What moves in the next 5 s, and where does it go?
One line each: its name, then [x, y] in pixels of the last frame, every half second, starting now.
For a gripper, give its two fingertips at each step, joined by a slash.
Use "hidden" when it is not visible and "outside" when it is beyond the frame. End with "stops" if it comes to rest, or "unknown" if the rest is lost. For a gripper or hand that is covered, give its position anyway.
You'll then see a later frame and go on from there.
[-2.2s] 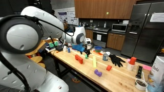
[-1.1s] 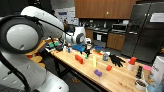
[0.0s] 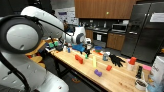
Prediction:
gripper: [88, 57]/[82, 54] [88, 57]/[82, 54] [88, 57]/[82, 54] [88, 57]/[82, 54] [88, 57]/[82, 54] [90, 56]/[84, 54] [92, 53]/[86, 53] [90, 53]/[84, 53] [87, 53]/[81, 53] [82, 56]/[76, 55] [86, 59]/[79, 58]

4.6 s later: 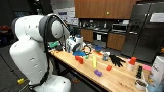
gripper: [82, 57]/[76, 56] [86, 59]/[80, 59] [87, 58]/[81, 58] [89, 59]/[83, 59] [91, 59]/[85, 60] [93, 59]/[87, 62] [94, 60]/[89, 64] [96, 61]/[91, 64] [96, 62]/[90, 64] [96, 62]/[89, 63] [97, 61]/[90, 62]

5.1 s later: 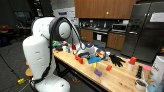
long yellow block: [95, 62] [95, 62] [95, 62] [95, 62] [95, 62] [96, 60] [96, 57] [94, 53] [90, 47] hidden hidden
gripper: [97, 60]/[91, 61] [97, 55]/[91, 57] [98, 57]/[91, 58] [97, 61]/[92, 62] [96, 61]/[93, 62] [98, 60]/[95, 61] [97, 57]/[94, 58] [94, 52]/[92, 55] [89, 45]/[87, 48] [87, 48]/[85, 50] [88, 54]/[85, 55]

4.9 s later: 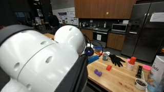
gripper: [88, 53]/[85, 55] [87, 56]/[84, 57] [86, 56]/[84, 57] [86, 56]/[84, 57] [84, 56]/[82, 58] [84, 57]/[81, 58] [84, 57]/[81, 58] [84, 57]/[81, 58] [83, 56]/[81, 58] [83, 54]/[82, 57] [83, 54]/[81, 56]

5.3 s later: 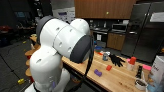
gripper: [81, 53]/[80, 55] [80, 52]/[79, 55] [79, 52]/[78, 54] [79, 53]/[78, 55] [79, 53]/[78, 55] [79, 54]/[78, 56] [79, 55]/[78, 56] [80, 54]/[78, 57] [81, 54]/[79, 57] [84, 52]/[81, 56] [85, 53]/[81, 56]

